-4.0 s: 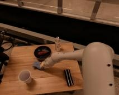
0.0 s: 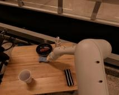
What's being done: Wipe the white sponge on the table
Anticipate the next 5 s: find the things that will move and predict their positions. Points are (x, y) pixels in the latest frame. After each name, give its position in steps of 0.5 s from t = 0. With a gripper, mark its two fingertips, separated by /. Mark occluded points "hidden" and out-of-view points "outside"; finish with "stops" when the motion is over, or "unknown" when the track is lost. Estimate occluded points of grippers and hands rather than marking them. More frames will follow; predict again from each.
blue sponge: (43, 59) (43, 59) (44, 59) (44, 60) (44, 60) (44, 61) (43, 62) (43, 62) (43, 63) (43, 63) (43, 64)
robot's right gripper: (48, 61)/(49, 61) (48, 61)/(49, 61) (49, 61)/(49, 61) (49, 61)/(49, 61) (42, 64)/(43, 64) (40, 65)/(41, 65) (42, 66)/(43, 66) (44, 67)/(44, 67) (44, 68)/(45, 68) (46, 68)/(47, 68) (48, 67)/(48, 67)

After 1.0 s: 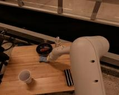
blue sponge: (44, 59) (44, 60) (44, 60) (44, 61) (43, 62) (43, 62) (43, 63) (43, 63) (43, 64) (43, 65) (43, 65)
robot's right gripper: (49, 61)/(49, 61) (49, 61)/(49, 61) (42, 64)/(43, 64) (40, 65)/(41, 65) (42, 66)/(43, 66) (44, 67)/(44, 67) (44, 68)/(45, 68) (46, 68)/(47, 68) (48, 67)/(48, 67) (48, 66)/(48, 66) (48, 66)/(49, 66)

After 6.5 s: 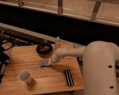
blue sponge: (45, 64) (45, 63) (46, 62) (46, 62) (46, 62) (48, 62) (51, 63) (56, 65) (52, 66) (49, 65) (46, 65)
robot's right gripper: (50, 64)/(51, 64) (50, 63)/(51, 63) (51, 63)/(51, 63) (51, 63)/(51, 63) (51, 62)/(52, 62) (52, 62)/(52, 62) (56, 64)/(57, 65) (61, 66)/(61, 66) (57, 67)/(58, 67) (53, 66)/(54, 66) (51, 65)/(51, 65)

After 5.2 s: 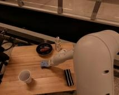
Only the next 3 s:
blue sponge: (45, 64) (43, 63) (42, 62) (42, 61) stops
robot's right gripper: (50, 65)/(51, 65) (48, 64)/(48, 64) (47, 62)/(48, 62) stops

